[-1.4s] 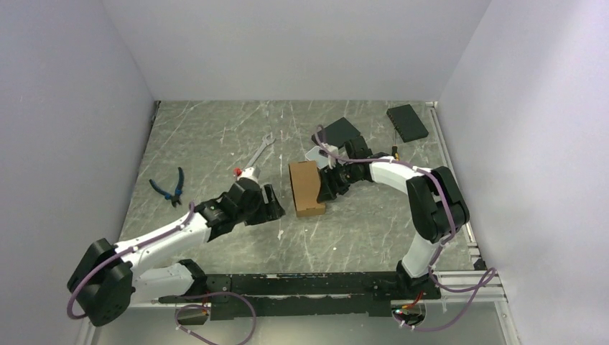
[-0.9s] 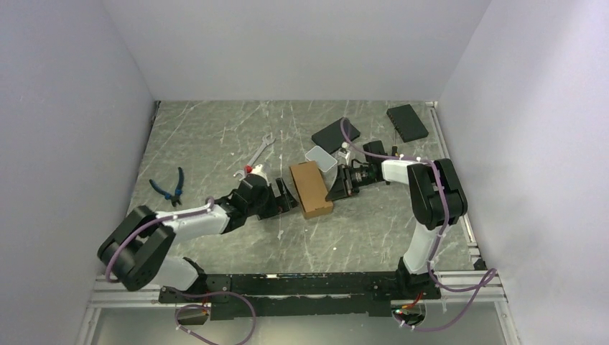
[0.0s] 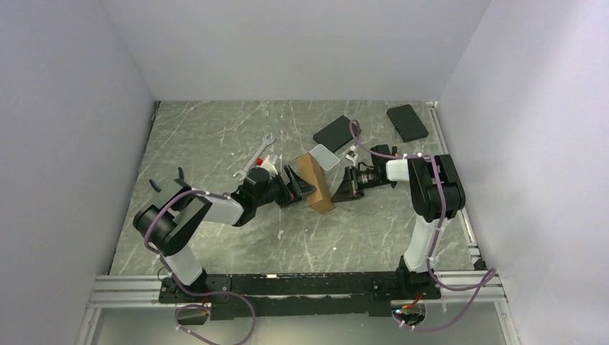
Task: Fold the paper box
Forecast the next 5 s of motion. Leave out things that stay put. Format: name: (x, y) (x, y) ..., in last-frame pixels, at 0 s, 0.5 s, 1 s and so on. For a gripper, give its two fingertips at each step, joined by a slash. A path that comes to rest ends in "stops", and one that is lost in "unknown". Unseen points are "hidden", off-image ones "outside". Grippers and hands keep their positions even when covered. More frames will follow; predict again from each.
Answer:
brown cardboard box: (315, 183) (324, 177) (324, 179) (320, 184) (317, 188) (317, 187) (318, 182) (301, 189) stops
robot's left gripper: (301, 197)/(315, 188) (317, 187)/(324, 182) (329, 189)/(337, 184) (325, 187)/(336, 183) (328, 178)/(339, 175) (281, 190)/(295, 190) (273, 205)/(288, 204) (271, 204)/(286, 203) (255, 200)/(277, 198) (216, 162)/(241, 157) (210, 169)/(235, 167)
robot's right gripper: (331, 199)/(332, 200) (334, 199)/(334, 199) (331, 205)/(332, 205) (353, 184)/(354, 184) (342, 182)/(345, 181) (326, 194)/(330, 193) (342, 190)/(344, 190) (312, 215)/(316, 212) (349, 169)/(362, 157) (386, 143)/(413, 133) (395, 144)/(425, 140)

